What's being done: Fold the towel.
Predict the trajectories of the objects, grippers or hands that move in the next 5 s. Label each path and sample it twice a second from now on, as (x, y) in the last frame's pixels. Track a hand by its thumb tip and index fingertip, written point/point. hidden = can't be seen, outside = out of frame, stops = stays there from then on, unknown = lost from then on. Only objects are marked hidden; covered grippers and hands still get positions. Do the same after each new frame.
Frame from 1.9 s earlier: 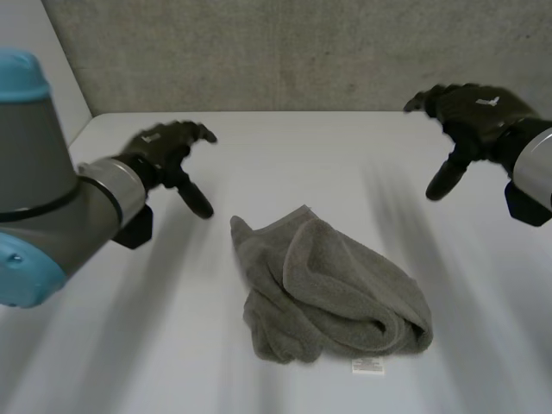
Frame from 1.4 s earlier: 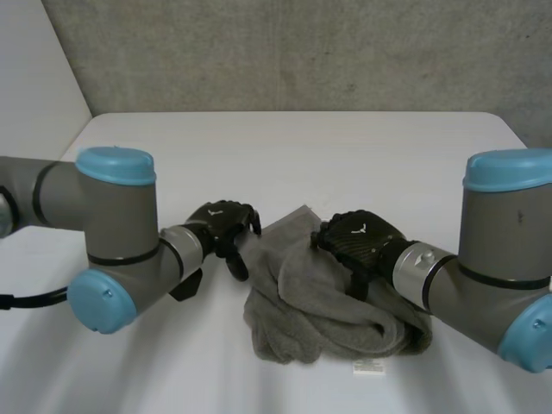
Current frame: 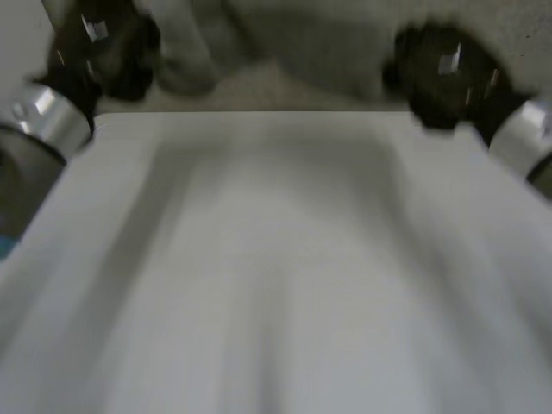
gray towel: (276, 41) (284, 155) (289, 223) (289, 223) (290, 223) (293, 218) (297, 250) (296, 261) stops
left robot hand: (141, 87)/(152, 72) (157, 179)/(185, 125) (198, 221)/(228, 155) (230, 207)/(253, 165) (243, 194)/(255, 175) (234, 214)/(248, 195) (235, 296)/(252, 275) (235, 329)/(252, 308) (235, 333)/(252, 313) stops
right robot hand: (414, 108)/(390, 86) (416, 200)/(376, 149) (389, 271)/(338, 212) (351, 264)/(317, 235) (348, 280)/(318, 255) (404, 247)/(377, 224) (426, 279)/(385, 235) (396, 284)/(360, 257) (382, 281)/(350, 261) (397, 279)/(366, 261) (415, 269)/(385, 252)

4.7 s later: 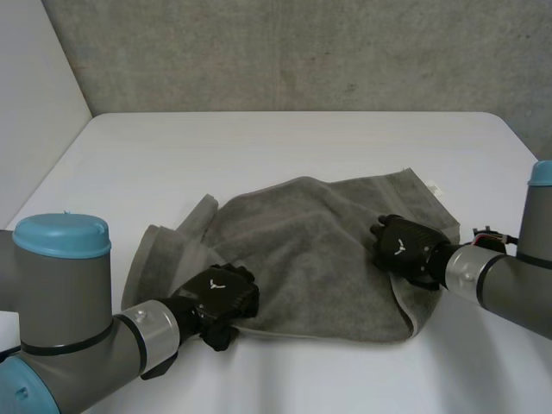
gray towel: (297, 262) (297, 262) (297, 262) (297, 262) (299, 263) (300, 263) (301, 263) (302, 263) (304, 254) (306, 246) (308, 239)
left robot hand: (235, 334)/(252, 314) (235, 335)/(252, 315) (235, 335)/(252, 316) (235, 337)/(252, 317) (236, 338)/(253, 318) (237, 340)/(254, 320) (237, 340)/(254, 321) (235, 340)/(253, 320) (219, 328)/(238, 299) (202, 316)/(223, 279) (187, 302)/(209, 264)
right robot hand: (409, 279)/(378, 261) (419, 262)/(389, 246) (393, 266)/(363, 248) (396, 277)/(366, 260) (405, 289)/(372, 272) (425, 291)/(393, 273) (450, 293)/(419, 276) (461, 300)/(430, 283) (467, 278)/(438, 259) (472, 255)/(447, 235) (476, 238)/(454, 216)

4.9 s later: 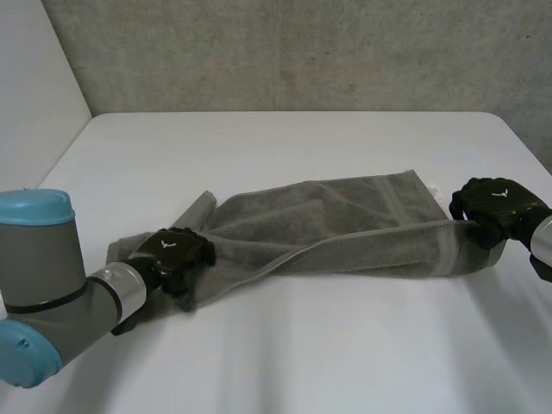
gray towel: (308, 239) (306, 239) (301, 241) stops
left robot hand: (188, 306)/(211, 262) (185, 285)/(201, 270) (160, 268)/(179, 229) (130, 319)/(154, 264) (127, 314)/(149, 263) (128, 310)/(148, 264) (128, 298)/(150, 265) (121, 274)/(139, 257) (133, 307)/(154, 268) (134, 312)/(155, 272) (134, 309)/(153, 278)
right robot hand: (476, 237)/(455, 216) (474, 239)/(453, 220) (468, 244)/(446, 222) (464, 248)/(442, 226) (462, 249)/(441, 227) stops

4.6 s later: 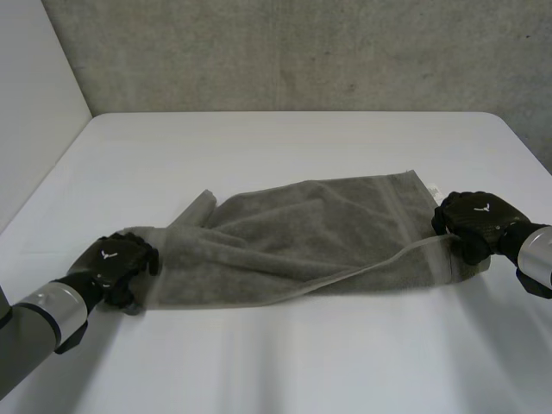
gray towel: (298, 244) (298, 244) (298, 244) (298, 244) (298, 244) (298, 243) (298, 241) (299, 238) (298, 232) (282, 192) (258, 115)
left robot hand: (134, 310)/(154, 273) (134, 308)/(152, 279) (135, 306)/(151, 285) (133, 300)/(147, 283) (166, 309)/(186, 277) (183, 308)/(205, 268) (176, 293)/(195, 259) (172, 279)/(188, 252) (163, 250)/(177, 230) (140, 147)/(154, 132) (141, 70)/(157, 56)
right robot hand: (461, 252)/(439, 231) (460, 252)/(439, 231) (460, 252)/(438, 231) (459, 252)/(437, 232) (458, 252)/(436, 232) (458, 252)/(436, 232) (460, 247)/(440, 227) (464, 238)/(445, 220) (464, 218)/(446, 201) (455, 136)/(437, 120) (453, 63)/(439, 46)

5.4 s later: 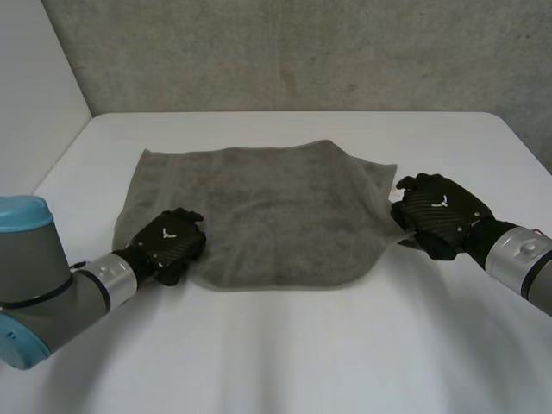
gray towel: (255, 215) (254, 221) (265, 226) (277, 231) (286, 234) (285, 232) (283, 230) (282, 228) (282, 228) (276, 224) (276, 225)
left robot hand: (181, 273)/(198, 254) (174, 276)/(191, 259) (179, 249)/(194, 233) (185, 222)/(197, 208) (189, 201)/(200, 185) (187, 201)/(207, 168) (185, 200)/(213, 151) (180, 222)/(217, 158) (154, 247)/(186, 196) (122, 201)/(145, 145) (133, 257)/(163, 195)
right robot hand: (419, 241)/(400, 223) (429, 233)/(411, 216) (426, 222)/(409, 205) (424, 211)/(406, 194) (422, 201)/(404, 180) (426, 196)/(402, 160) (429, 191)/(401, 139) (428, 223)/(392, 159) (449, 272)/(409, 210) (447, 285)/(408, 224) (446, 275)/(415, 225)

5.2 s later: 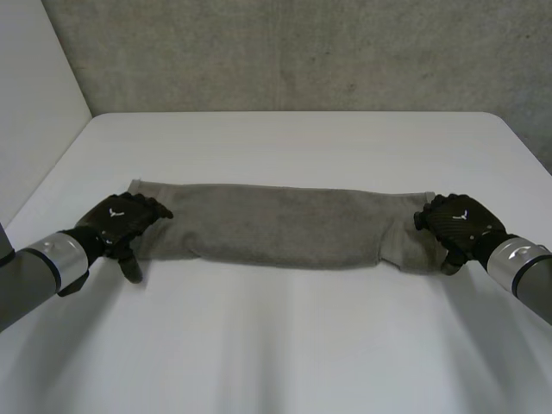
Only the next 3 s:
gray towel: (276, 225) (276, 225) (278, 226) (364, 232) (288, 235) stops
left robot hand: (137, 279)/(171, 216) (161, 277)/(191, 212) (165, 275)/(193, 210) (163, 274)/(191, 206) (156, 266)/(184, 197) (192, 267)/(222, 195) (220, 267)/(252, 193)
right robot hand: (446, 271)/(418, 226) (442, 286)/(413, 241) (440, 260)/(422, 241) (547, 184)/(531, 164) (263, 206)/(239, 184) (318, 227)/(284, 192) (362, 243)/(321, 198)

